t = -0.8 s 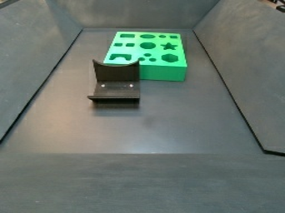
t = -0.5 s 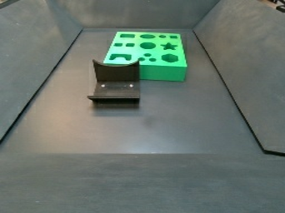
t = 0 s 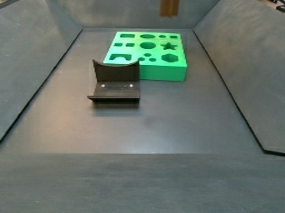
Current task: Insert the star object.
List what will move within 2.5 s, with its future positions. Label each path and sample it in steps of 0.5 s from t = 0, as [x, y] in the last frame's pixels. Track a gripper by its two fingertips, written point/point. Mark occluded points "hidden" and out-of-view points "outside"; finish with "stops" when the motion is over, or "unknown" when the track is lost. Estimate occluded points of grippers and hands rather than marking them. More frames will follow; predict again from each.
brown star-shaped peg: [171, 0] [170, 18] [170, 22] [169, 26] [169, 30] [170, 39]
robot gripper: outside [162, 16]/[175, 14] [161, 20]/[175, 18] [161, 25]/[174, 23] [160, 29]/[174, 27] [161, 39]/[174, 36]

